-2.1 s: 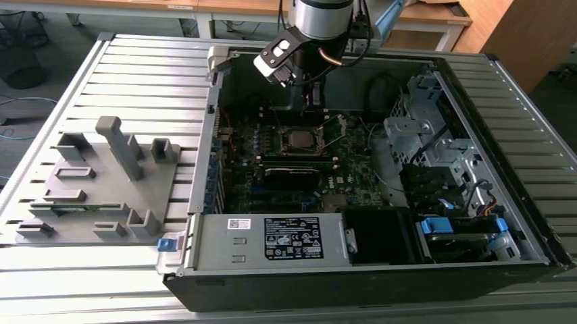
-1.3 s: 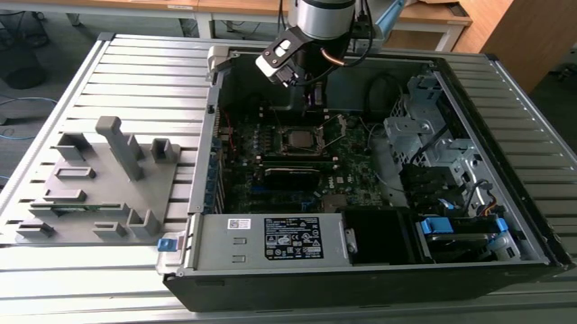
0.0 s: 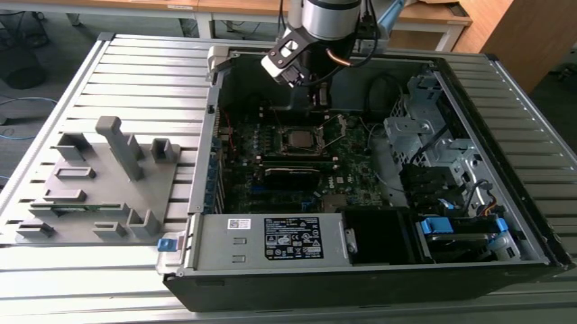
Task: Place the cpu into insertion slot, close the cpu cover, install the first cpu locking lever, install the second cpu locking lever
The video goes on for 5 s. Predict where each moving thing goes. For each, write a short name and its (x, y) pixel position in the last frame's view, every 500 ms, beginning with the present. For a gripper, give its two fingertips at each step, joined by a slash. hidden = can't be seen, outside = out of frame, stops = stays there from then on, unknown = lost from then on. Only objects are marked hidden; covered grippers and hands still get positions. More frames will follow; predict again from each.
gripper: (315, 118)/(315, 117) (318, 118)/(318, 117) (322, 118)/(322, 117) (324, 118)/(324, 117) (324, 118)/(324, 117) (324, 118)/(324, 117) (327, 118)/(327, 117) (328, 118)/(328, 117) stops

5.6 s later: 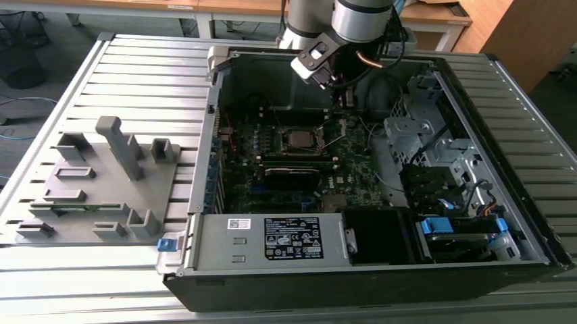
gripper: (337, 118)/(337, 117) (342, 118)/(342, 117) (347, 117)/(347, 117) (352, 117)/(352, 117) (355, 117)/(355, 117) (355, 118)/(355, 117) (355, 119)/(355, 119) (354, 122)/(354, 121) stops

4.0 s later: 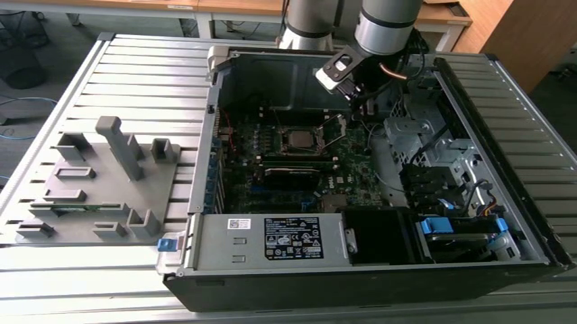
metal CPU socket cover: (332, 131) (332, 131) (331, 130) (329, 129) (325, 129) (319, 129) (313, 130) (306, 135) (301, 139) stops
gripper: (354, 123)/(354, 123) (354, 124)/(354, 124) (353, 124)/(353, 124) (348, 125)/(348, 124) (341, 125)/(341, 124) (335, 125)/(335, 125) (329, 125)/(329, 125) (325, 125)/(325, 125) (324, 125)/(324, 125) (319, 126)/(319, 126) (319, 126)/(319, 126)

